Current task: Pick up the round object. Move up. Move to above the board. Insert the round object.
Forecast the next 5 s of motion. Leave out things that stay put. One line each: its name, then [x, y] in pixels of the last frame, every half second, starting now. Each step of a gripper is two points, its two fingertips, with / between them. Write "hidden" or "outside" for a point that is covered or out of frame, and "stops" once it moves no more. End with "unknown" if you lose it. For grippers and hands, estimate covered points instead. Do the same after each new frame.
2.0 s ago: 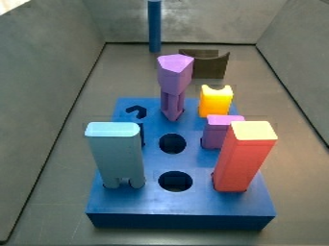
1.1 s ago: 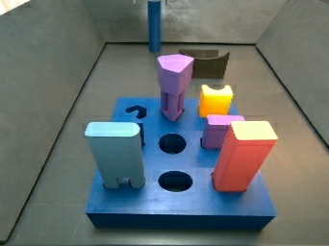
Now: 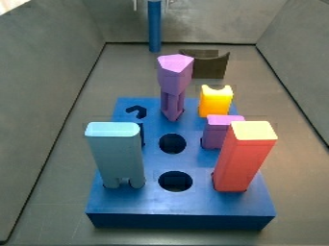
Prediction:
blue cylinder peg: [155, 26] [154, 26] [154, 26] [154, 26] [153, 26] [153, 26] [153, 26] [152, 26] [152, 26] [155, 22] [164, 10]
gripper: [166, 14]/[139, 11] [158, 15]/[146, 14] [158, 15]/[146, 14] [160, 16]/[148, 15] [160, 16]/[148, 15] [160, 16]/[148, 15] [160, 16]/[148, 15] [160, 16]/[148, 15] [160, 16]/[148, 15] [160, 16]/[148, 15] outside

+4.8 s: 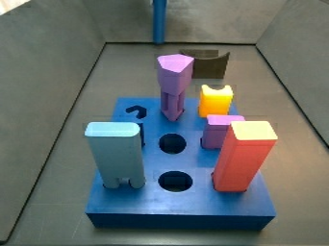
blue cylinder peg: [159, 16] [172, 1] hidden hidden hidden hidden hidden hidden hidden hidden hidden
gripper: [167, 4]/[155, 3] outside outside outside outside stops

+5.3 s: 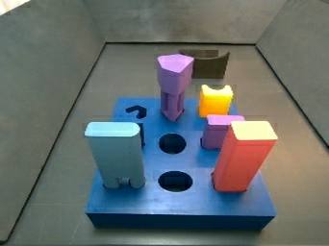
blue cylinder peg: hidden hidden hidden hidden [164, 8] [179, 23] [198, 43] [192, 55] [187, 68] [182, 79] [177, 91]
gripper: outside outside outside outside outside outside [224, 10]/[187, 7] [209, 44]/[175, 40] [209, 51]/[177, 47] [208, 60]/[176, 56] [196, 77]/[166, 74]

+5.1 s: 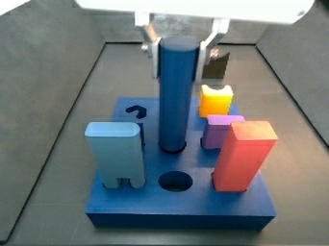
blue cylinder peg: [176, 93] [179, 94] [180, 94] [176, 96] [176, 97] [178, 97] [176, 98] [177, 100] [176, 99] [173, 104] [173, 119]
gripper: [194, 80]/[163, 77] [193, 82]/[163, 79] [200, 78]/[171, 75] [192, 82]/[162, 78] [196, 81]/[167, 77] [197, 84]/[168, 79] [190, 85]/[161, 80] [200, 88]/[171, 83] [189, 88]/[160, 83] [194, 88]/[166, 83] [190, 107]/[163, 102]

